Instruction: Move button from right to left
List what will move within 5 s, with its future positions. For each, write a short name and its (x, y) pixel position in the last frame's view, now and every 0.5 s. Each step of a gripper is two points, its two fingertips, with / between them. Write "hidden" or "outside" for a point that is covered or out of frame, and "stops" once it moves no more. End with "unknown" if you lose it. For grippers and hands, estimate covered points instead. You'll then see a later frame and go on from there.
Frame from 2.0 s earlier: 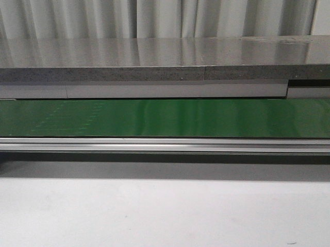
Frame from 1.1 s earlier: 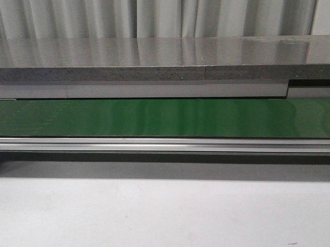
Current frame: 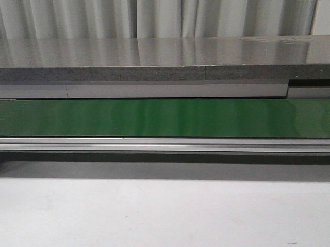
black push button with yellow cap: hidden hidden hidden hidden hidden hidden hidden (329, 99) (317, 102) (305, 104) (287, 105)

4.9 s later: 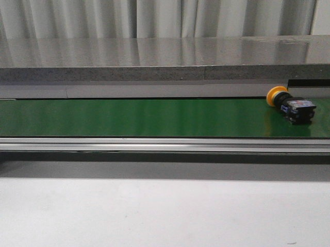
black push button with yellow cap: (291, 105) (268, 105) (244, 105) (221, 105) (199, 105) (177, 105) (155, 105) (134, 105) (112, 105) (91, 105) (71, 100)
left gripper: outside outside outside outside outside outside outside (39, 66)/(90, 58) (55, 87)/(106, 83) (58, 109)/(106, 104) (58, 106)/(84, 103)

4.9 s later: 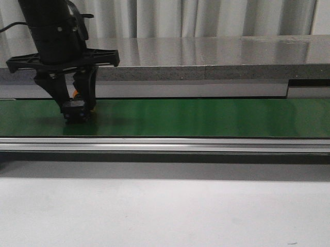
black push button with yellow cap: (78, 105) (41, 80) hidden hidden hidden hidden hidden hidden hidden hidden hidden
left gripper: (66, 112)/(91, 109) (28, 85)/(53, 81) outside outside outside outside outside outside outside outside outside

